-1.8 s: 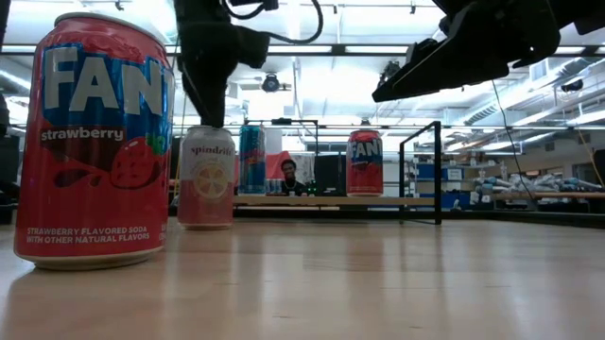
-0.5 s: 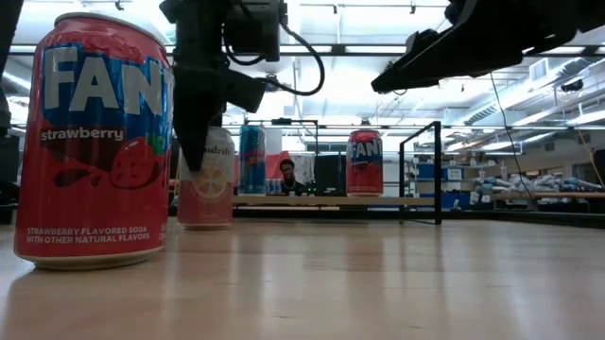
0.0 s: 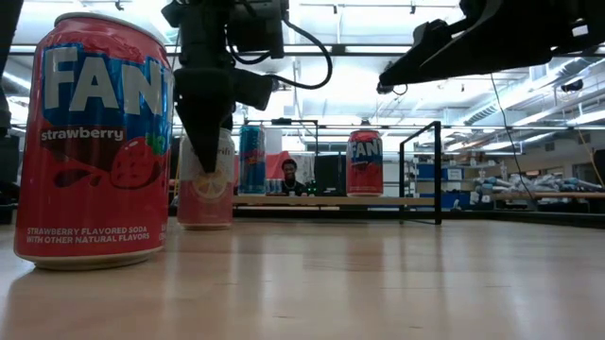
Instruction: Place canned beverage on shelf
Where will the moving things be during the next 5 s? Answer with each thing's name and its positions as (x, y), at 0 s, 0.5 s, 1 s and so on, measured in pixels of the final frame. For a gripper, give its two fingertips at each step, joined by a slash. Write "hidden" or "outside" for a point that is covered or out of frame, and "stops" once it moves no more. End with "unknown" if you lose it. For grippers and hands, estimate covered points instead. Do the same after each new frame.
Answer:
pink and white Spindrift can: (206, 178) (216, 166) (252, 125) (268, 124) (287, 138) (298, 141) (302, 138) (287, 129) (265, 135) (258, 146) (258, 153)
robot's left gripper: (213, 176)/(209, 172) (225, 161)/(217, 158) (257, 124)/(257, 117) (271, 124)/(274, 117) (293, 135)/(294, 132) (312, 135)/(310, 136) (306, 131)/(306, 132) (288, 123)/(290, 124) (265, 130)/(267, 131) (258, 146)/(258, 144) (260, 152)/(258, 148)
robot's right gripper: (419, 75)/(380, 82) (423, 91)/(380, 95) (423, 91)/(380, 95) (418, 83)/(378, 91) (417, 97)/(380, 101) (419, 97)/(382, 103) (421, 97)/(383, 105) (420, 94)/(385, 108) (412, 99)/(383, 110) (402, 104)/(379, 113) (402, 104)/(379, 113)

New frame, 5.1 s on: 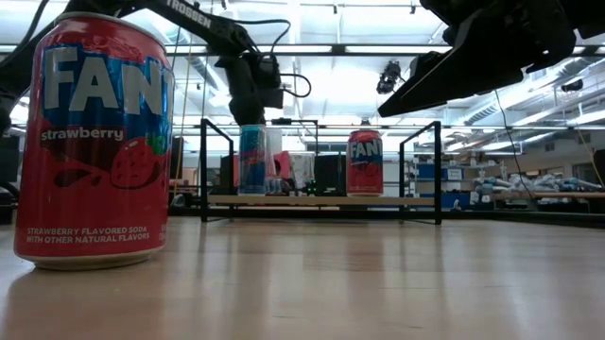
pink and white Spindrift can: (258, 154) (256, 159) (254, 163) stops
robot's left gripper: (262, 152)/(259, 148) (260, 154)/(256, 150) (257, 165)/(253, 163) (259, 165)/(252, 163) (259, 165)/(252, 163) (261, 164)/(251, 163) (259, 162)/(248, 162) (259, 160)/(249, 160) (259, 159)/(248, 160) (258, 149)/(248, 150) (254, 149)/(244, 148)

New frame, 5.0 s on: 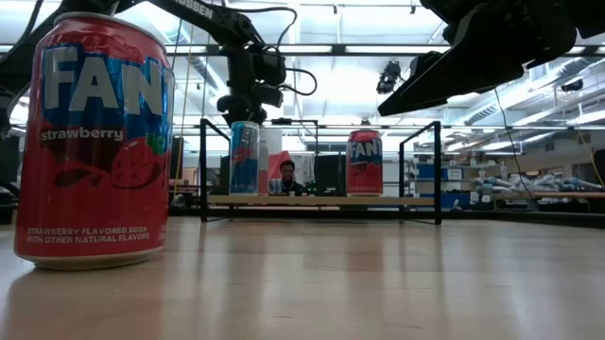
robot's left gripper: (254, 149)/(244, 148) (253, 144)/(244, 144) (249, 135)/(240, 135) (254, 132)/(250, 134) (251, 135)/(264, 134) (251, 136)/(269, 131) (265, 133)/(265, 133) (262, 139)/(264, 136) stops
robot's right gripper: (402, 100)/(379, 112) (402, 101)/(379, 112) (406, 98)/(381, 111) (405, 99)/(381, 111) (404, 97)/(380, 110) (404, 87)/(378, 104) (405, 89)/(378, 105) (408, 86)/(379, 102) stops

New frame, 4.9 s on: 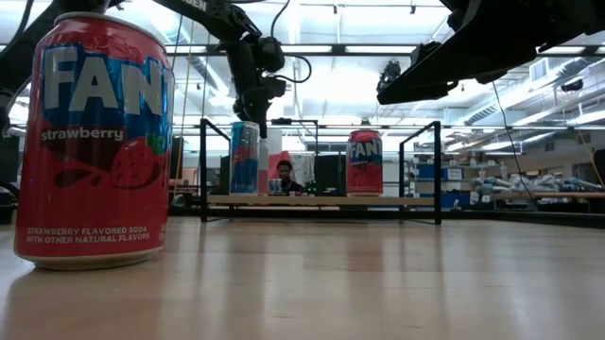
robot's left gripper: (257, 139)/(264, 138) (260, 135)/(266, 135) (256, 137)/(265, 137) (249, 139)/(268, 136) (239, 137)/(256, 140) (230, 139)/(246, 142) (228, 139)/(243, 142) (227, 139)/(243, 142) (226, 139)/(246, 142) stops

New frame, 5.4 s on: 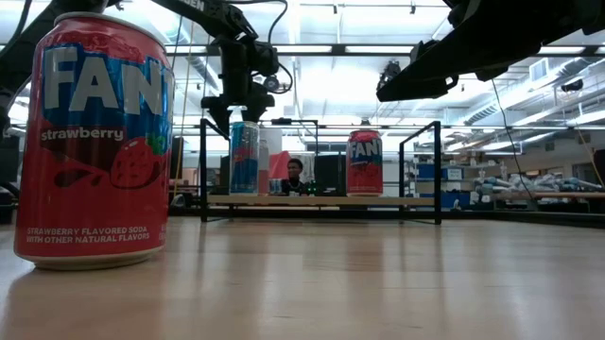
robot's left gripper: (227, 139)/(250, 141) (229, 133)/(250, 135) (250, 120)/(261, 121) (262, 120)/(261, 120) (259, 132)/(263, 132) (259, 133)/(263, 133) (258, 128)/(262, 127) (252, 123)/(252, 120) (263, 82)/(261, 71) (252, 53)/(242, 26) (222, 61)/(197, 36)
robot's right gripper: (408, 76)/(378, 97) (408, 76)/(378, 97) (408, 76)/(378, 97) (411, 75)/(379, 98) (411, 74)/(379, 97) (412, 77)/(379, 99) (412, 77)/(379, 99) (413, 79)/(380, 100) (415, 82)/(382, 103) (425, 78)/(387, 101) (420, 80)/(384, 100)

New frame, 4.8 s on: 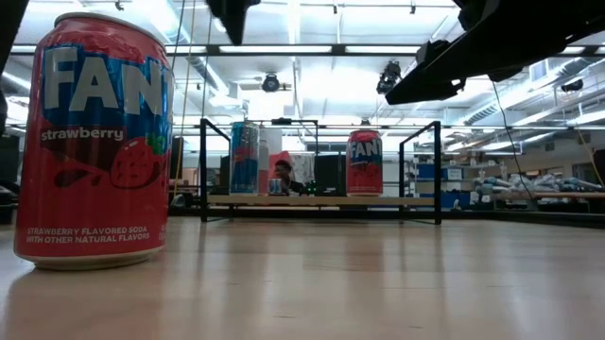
robot's left gripper: (237, 48)/(219, 20) (205, 73)/(180, 57) (181, 84)/(195, 66) (159, 115)/(193, 99) (166, 116)/(199, 93) (148, 140)/(174, 130) (137, 140)/(159, 131) (142, 139)/(164, 133) (135, 155)/(154, 155) (136, 158)/(153, 157) (142, 158)/(158, 157)
robot's right gripper: (425, 78)/(387, 100) (408, 69)/(375, 90) (442, 49)/(391, 78) (487, 76)/(409, 90) (533, 68)/(425, 86) (545, 97)/(434, 105) (554, 89)/(437, 101) (556, 87)/(438, 100) (560, 85)/(439, 100) (562, 82)/(440, 98) (561, 79)/(439, 96)

